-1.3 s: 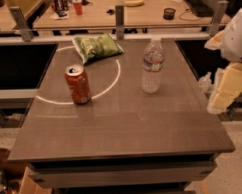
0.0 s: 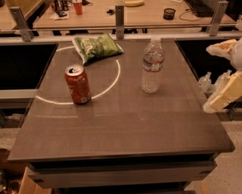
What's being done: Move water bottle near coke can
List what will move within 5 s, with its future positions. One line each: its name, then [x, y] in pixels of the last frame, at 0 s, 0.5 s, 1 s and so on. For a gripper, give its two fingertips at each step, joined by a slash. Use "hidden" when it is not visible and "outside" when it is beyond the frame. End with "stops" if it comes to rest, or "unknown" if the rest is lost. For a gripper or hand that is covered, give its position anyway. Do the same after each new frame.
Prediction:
clear water bottle: [153, 66] [153, 66] [153, 66] [153, 66] [153, 66] [153, 66] [153, 66] [153, 66] [155, 64] [147, 69] [138, 72]
robot gripper: [206, 109]/[207, 50] [190, 110]/[197, 58] [180, 109]/[194, 63] [172, 106]/[190, 65] [161, 104]/[182, 63] [150, 101]/[173, 62] [143, 94]/[169, 58] [144, 76]/[162, 56] [148, 67]/[158, 56] [142, 71]/[151, 60] [134, 75]/[142, 64]

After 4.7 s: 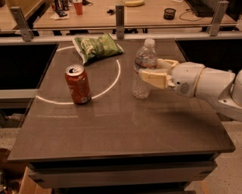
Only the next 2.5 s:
clear water bottle: [145, 70] [135, 72] [127, 73] [119, 73] [103, 74] [95, 76]
robot gripper: [140, 72]/[149, 62] [131, 77]/[138, 65] [123, 79]/[129, 66] [116, 79]/[122, 66] [101, 79]/[105, 66] [93, 81]/[97, 68]

